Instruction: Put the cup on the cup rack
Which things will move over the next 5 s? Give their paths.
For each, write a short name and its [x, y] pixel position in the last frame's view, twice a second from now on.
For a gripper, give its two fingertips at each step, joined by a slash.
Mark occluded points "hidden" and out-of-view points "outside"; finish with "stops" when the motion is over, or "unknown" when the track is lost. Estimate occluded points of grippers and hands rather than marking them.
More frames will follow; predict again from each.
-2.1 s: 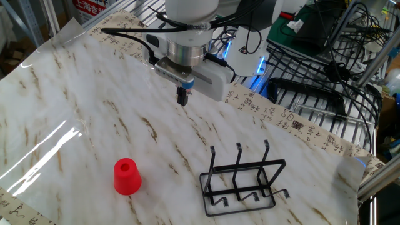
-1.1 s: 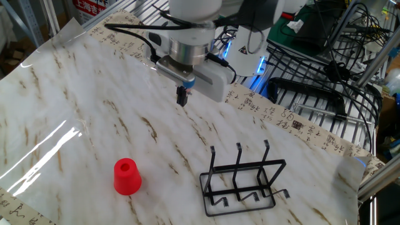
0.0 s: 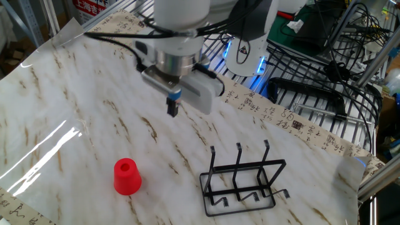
gripper: [173, 114]/[173, 114] [161, 123]/[161, 123] [153, 126]/[153, 126] [152, 127]/[152, 127] [153, 127]/[153, 127] [154, 126]/[154, 126] [153, 127]/[153, 127] [142, 141]/[142, 141] [135, 155]/[135, 155] [130, 161]/[130, 161] [129, 163]/[129, 163]

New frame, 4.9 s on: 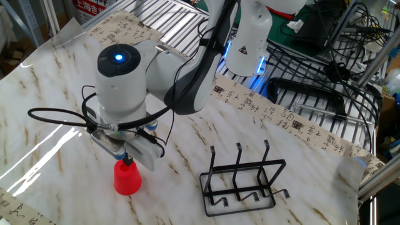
gripper: [129, 163]/[129, 163] [129, 163]/[129, 163] [129, 163]/[129, 163] [118, 154]/[140, 172] [118, 156]/[141, 175] [118, 158]/[140, 176] [117, 160]/[140, 178] [117, 161]/[139, 178] [117, 161]/[139, 178] [117, 161]/[139, 178] [121, 163]/[135, 174]

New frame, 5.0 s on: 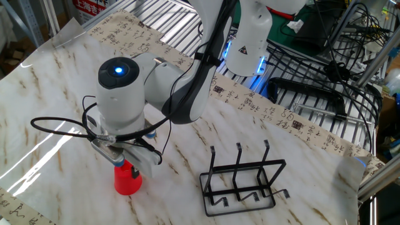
red plastic cup: [127, 177] [128, 171] [134, 167] [156, 165] [179, 159] [195, 144] [198, 141] [197, 142] [195, 143] [201, 140] [219, 132]
gripper: [121, 164]/[135, 175] [122, 155]/[135, 167] [128, 152]/[141, 165] [150, 150]/[161, 165] [176, 142]/[186, 159] [189, 129]/[200, 145] [193, 124]/[204, 140] [193, 124]/[203, 140] [191, 125]/[203, 141] [193, 124]/[207, 138] [218, 113]/[232, 127]

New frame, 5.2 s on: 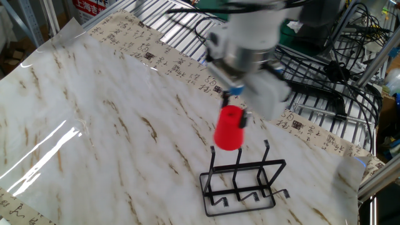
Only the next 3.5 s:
red plastic cup: [229, 128] [242, 131] [245, 136] [243, 140] [242, 142] [241, 142] [240, 148] [240, 159]
gripper: [231, 111]/[245, 125] [244, 114]/[258, 128] [245, 119]/[258, 133] [242, 124]/[255, 138] [241, 126]/[254, 140] stops

